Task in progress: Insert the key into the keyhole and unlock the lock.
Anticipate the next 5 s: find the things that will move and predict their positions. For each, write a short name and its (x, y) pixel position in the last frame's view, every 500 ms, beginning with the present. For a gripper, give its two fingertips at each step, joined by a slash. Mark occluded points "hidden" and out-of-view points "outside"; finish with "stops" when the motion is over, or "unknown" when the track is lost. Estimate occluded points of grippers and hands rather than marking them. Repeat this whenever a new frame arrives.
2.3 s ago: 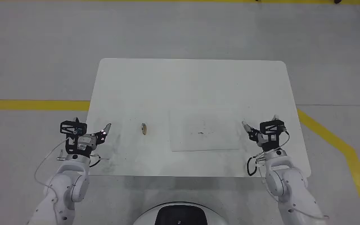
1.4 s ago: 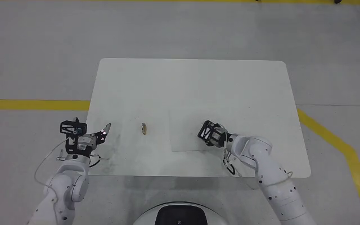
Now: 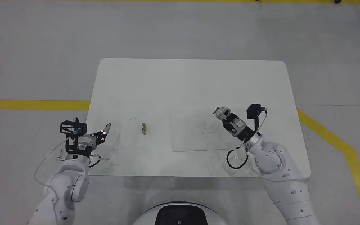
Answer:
small silver key: (215, 112) (215, 108) (211, 108) (192, 118) (184, 123) (185, 121) (186, 120) (186, 120) (186, 124) (185, 127) (186, 129)
robot's left gripper: (75, 119)/(112, 124) (98, 116)/(129, 124) (124, 115)/(148, 130) (163, 117)/(163, 119) (179, 117)/(179, 115) (183, 117)/(184, 116) (185, 118)/(185, 118) (185, 117)/(185, 117) (182, 115)/(182, 115) (181, 125)/(181, 125) (183, 128)/(183, 128)
robot's right gripper: (217, 110)/(217, 110) (215, 106)/(215, 106) (214, 106)/(214, 105) (196, 113)/(196, 113) (187, 119)/(187, 119) (186, 118)/(186, 118) (188, 116)/(188, 116) (188, 115)/(188, 115) (191, 119)/(191, 119) (192, 126)/(192, 126) (188, 130)/(187, 129)

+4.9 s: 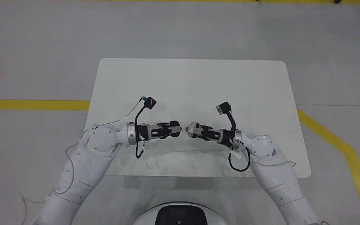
small silver key: (185, 130) (189, 124) (193, 119) (196, 115) (199, 113) (199, 113) (199, 113) (199, 113) (199, 113) (199, 112) (202, 107)
brass padlock: hidden hidden (144, 129) (144, 129) (144, 129) (144, 129) (145, 129) (144, 128) (142, 125) (140, 120) (146, 116)
robot's left gripper: (182, 128)/(182, 128) (183, 128)/(183, 128) (175, 120)/(179, 123) (116, 121)/(131, 130) (127, 125)/(152, 136) (136, 123)/(150, 128) (139, 123)/(149, 127) (145, 125)/(146, 125) (138, 120)/(138, 120) (142, 116)/(142, 115) (147, 107)/(147, 107)
robot's right gripper: (188, 129)/(188, 128) (185, 131)/(185, 131) (188, 126)/(188, 126) (200, 115)/(200, 115) (200, 115)/(200, 115) (200, 115)/(200, 115) (200, 115)/(200, 115) (200, 115)/(200, 115) (200, 115)/(200, 115) (200, 115)/(200, 115) (203, 106)/(203, 106)

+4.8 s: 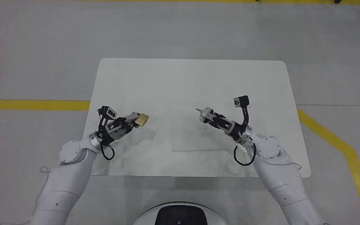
small silver key: (200, 110) (204, 101) (204, 93) (201, 94) (206, 97) (206, 97) (208, 103) (208, 106) (208, 109) (209, 111) (208, 112)
brass padlock: (140, 119) (155, 112) (165, 105) (178, 102) (186, 101) (186, 101) (186, 101) (190, 104) (194, 106) (197, 109) (199, 110)
robot's left gripper: (140, 114)/(139, 114) (166, 102)/(166, 101) (166, 102)/(166, 101) (183, 101)/(183, 100) (189, 99)/(189, 99) (189, 99)/(189, 99) (189, 99)/(189, 99) (190, 100)/(190, 99) (197, 106)/(197, 106) (200, 107)/(200, 106) (201, 107)/(201, 107)
robot's right gripper: (201, 112)/(201, 112) (208, 98)/(208, 98) (201, 95)/(201, 95) (204, 98)/(204, 98) (208, 99)/(208, 99) (208, 99)/(208, 99) (209, 105)/(209, 105) (212, 104)/(212, 103) (207, 113)/(207, 113) (211, 113)/(211, 112) (210, 113)/(210, 113)

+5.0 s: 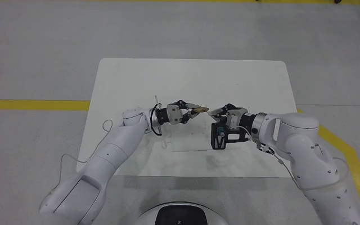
small silver key: (208, 112) (209, 112) (208, 112) (207, 114) (206, 114) (205, 113) (202, 110) (199, 102) stops
brass padlock: (199, 110) (200, 110) (200, 110) (200, 111) (200, 111) (200, 111) (196, 108) (192, 100) stops
robot's left gripper: (201, 107)/(201, 107) (202, 107)/(202, 107) (203, 108)/(203, 107) (203, 108)/(202, 107) (203, 109)/(203, 108) (202, 109)/(202, 109) (198, 105)/(198, 105) (192, 95)/(192, 95) stops
robot's right gripper: (210, 113)/(210, 113) (211, 113)/(211, 113) (211, 114)/(211, 113) (209, 115)/(209, 114) (209, 114)/(209, 114) (207, 113)/(207, 113) (208, 123)/(215, 88) (206, 119)/(221, 85) (202, 109)/(208, 95) (199, 110)/(204, 97) (200, 104)/(200, 103)

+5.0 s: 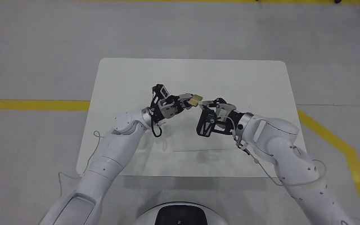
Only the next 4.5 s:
small silver key: (200, 103) (200, 103) (199, 104) (199, 103) (195, 99) (194, 100) (196, 110) (199, 119) (200, 124) (199, 124)
brass padlock: (193, 100) (192, 100) (191, 101) (190, 99) (186, 96) (185, 97) (189, 105) (192, 114) (194, 119) (194, 118)
robot's left gripper: (193, 95)/(193, 95) (193, 95)/(193, 95) (190, 95)/(190, 95) (190, 95)/(189, 95) (187, 94)/(187, 93) (182, 89)/(181, 89) (189, 105)/(189, 105) (197, 116)/(197, 116) (188, 114)/(199, 109) (173, 102)/(179, 94)
robot's right gripper: (200, 104)/(200, 103) (198, 105)/(198, 105) (198, 106)/(198, 106) (199, 105)/(199, 105) (199, 104)/(199, 104) (198, 117)/(208, 95) (217, 102)/(232, 80) stops

